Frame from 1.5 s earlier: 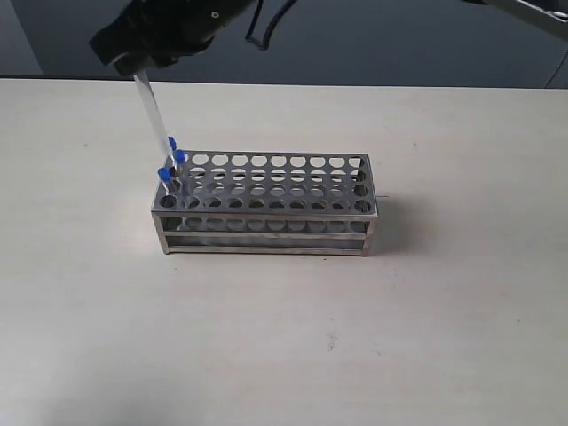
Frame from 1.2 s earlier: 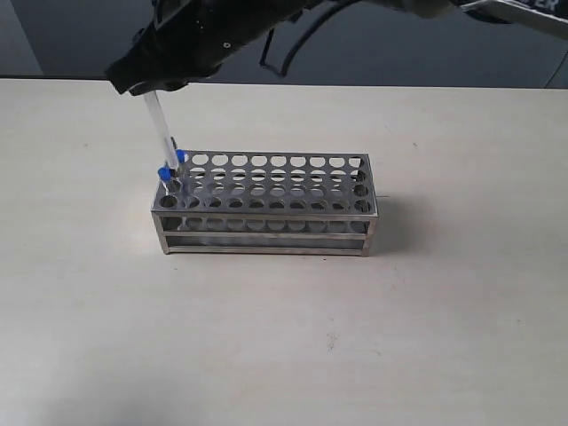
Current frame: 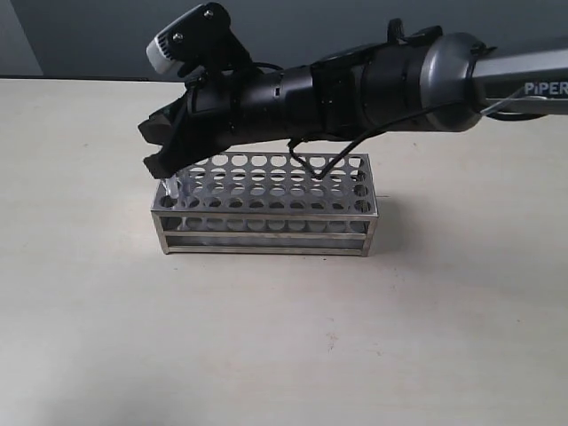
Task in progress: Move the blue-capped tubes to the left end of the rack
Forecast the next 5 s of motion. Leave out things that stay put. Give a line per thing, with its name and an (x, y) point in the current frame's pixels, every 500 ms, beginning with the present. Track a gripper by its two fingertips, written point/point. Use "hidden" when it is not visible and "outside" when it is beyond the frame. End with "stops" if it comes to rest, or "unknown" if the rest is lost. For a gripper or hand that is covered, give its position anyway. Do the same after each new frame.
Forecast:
blue-capped test tube: (173, 188) (176, 200) (177, 205) stops
robot's right gripper: (147, 133)/(157, 125) (158, 177)/(166, 170) (149, 161)/(168, 148) (155, 62)/(165, 57) outside outside outside outside outside stops

